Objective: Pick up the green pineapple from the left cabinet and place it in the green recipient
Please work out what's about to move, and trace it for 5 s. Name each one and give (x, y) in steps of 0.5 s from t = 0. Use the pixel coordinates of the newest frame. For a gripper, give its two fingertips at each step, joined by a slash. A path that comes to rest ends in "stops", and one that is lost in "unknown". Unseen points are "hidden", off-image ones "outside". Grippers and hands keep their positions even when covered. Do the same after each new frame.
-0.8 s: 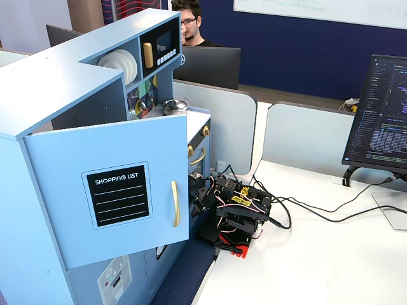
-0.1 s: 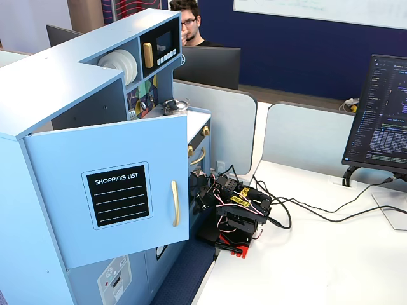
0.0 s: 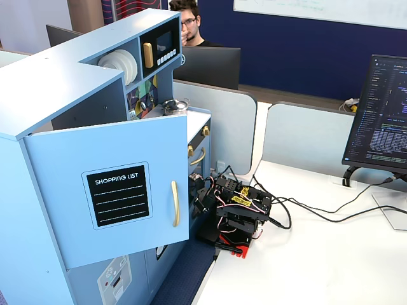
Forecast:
black robot gripper: (170, 215)/(170, 213) (161, 206)/(161, 203) (154, 199)/(155, 193) (143, 197)/(146, 186) (129, 201)/(133, 185) (120, 202)/(124, 186) (111, 203)/(116, 187) (108, 200)/(112, 186) (107, 197)/(110, 185) (106, 193)/(108, 184) (127, 172)/(130, 163)

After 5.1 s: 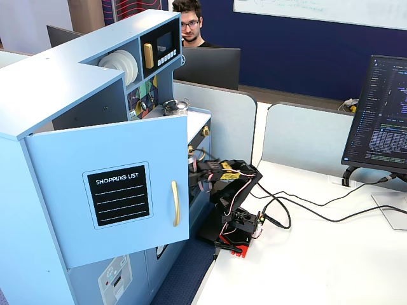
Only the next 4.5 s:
black robot gripper: (130, 168)/(134, 160) (146, 142)/(149, 135) (145, 124)/(149, 118) (135, 124)/(141, 118) (133, 131)/(142, 121) (142, 132)/(150, 122) (158, 155)/(161, 149) (163, 201)/(164, 198) (171, 217)/(170, 214) (171, 216)/(170, 213)

